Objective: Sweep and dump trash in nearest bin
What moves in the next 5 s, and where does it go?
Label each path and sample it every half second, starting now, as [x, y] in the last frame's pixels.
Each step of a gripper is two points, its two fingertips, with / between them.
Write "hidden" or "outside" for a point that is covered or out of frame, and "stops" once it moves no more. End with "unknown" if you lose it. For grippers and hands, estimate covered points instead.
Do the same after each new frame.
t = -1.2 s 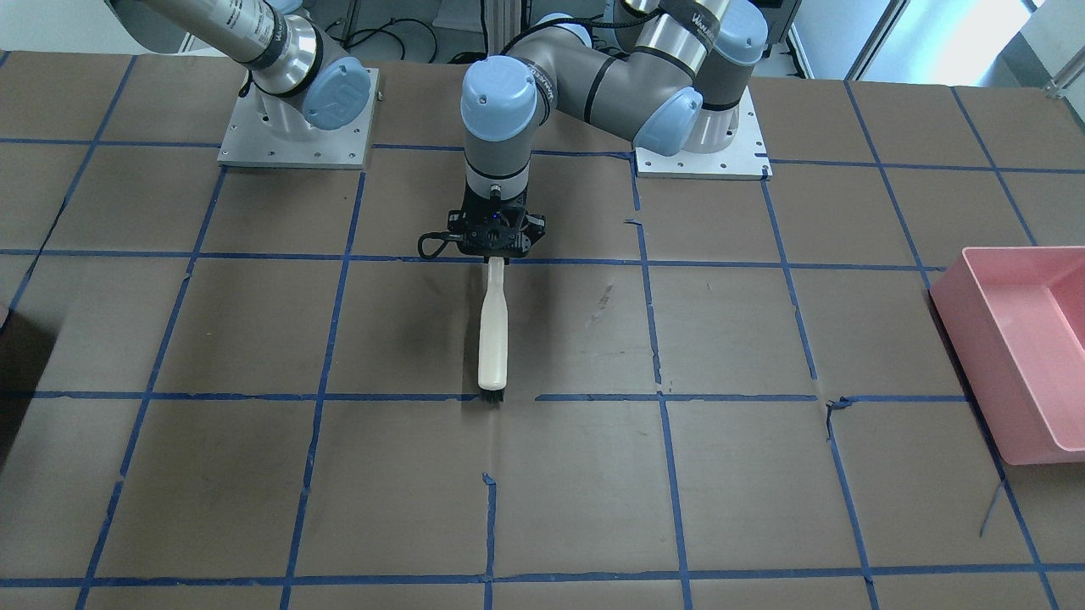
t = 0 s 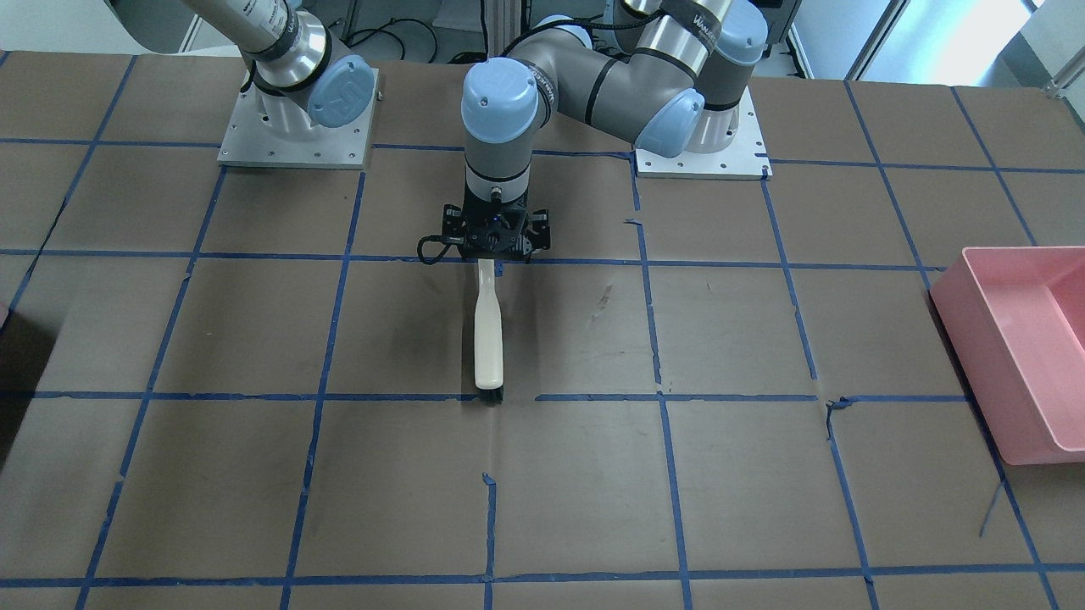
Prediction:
white dustpan: hidden hidden [8, 373] [32, 398] [76, 445] [119, 492] [243, 509] [387, 518] [458, 519] [479, 515] [497, 512]
robot's left gripper: [523, 261]/[469, 259] [558, 255]/[495, 253] [688, 228]/[611, 226] [771, 198]/[688, 197] [801, 196]/[717, 195] [814, 197]/[730, 196] stops
robot's right gripper: outside outside outside outside [62, 317]/[26, 326] [122, 364]/[88, 370] [265, 386]/[234, 392] [404, 398]/[377, 403] [465, 403]/[440, 407] [489, 403]/[466, 406] [499, 406]/[477, 408]

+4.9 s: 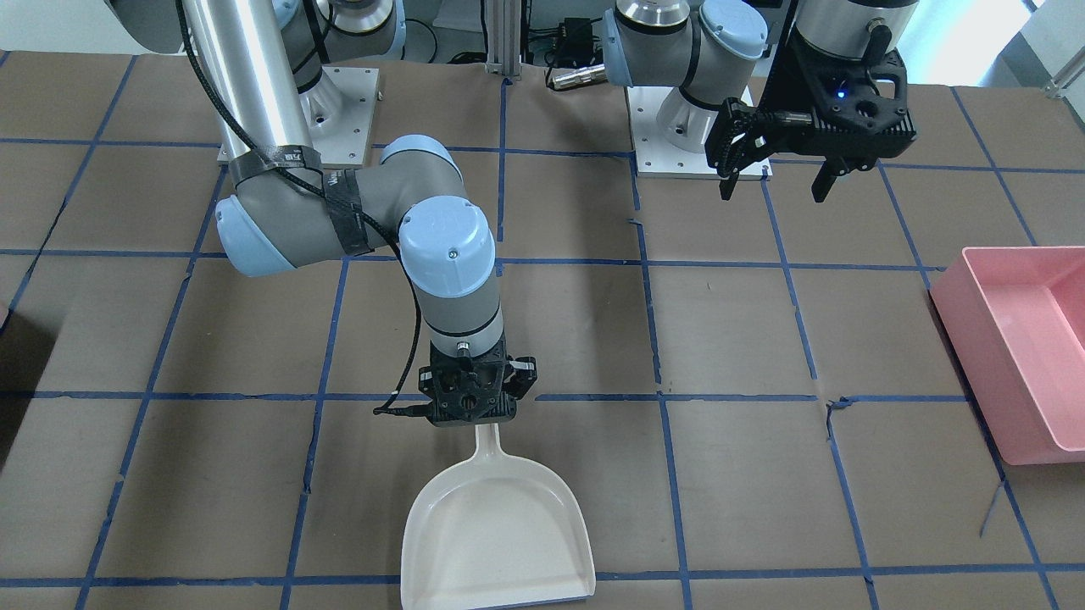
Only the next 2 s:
white hand brush with dark bristles: hidden hidden [480, 312] [459, 318] [438, 325]
robot's right gripper: [499, 405]/[476, 407] [513, 407]/[464, 411] [484, 383]/[413, 385] [375, 245]/[293, 242] [331, 164]/[246, 163]

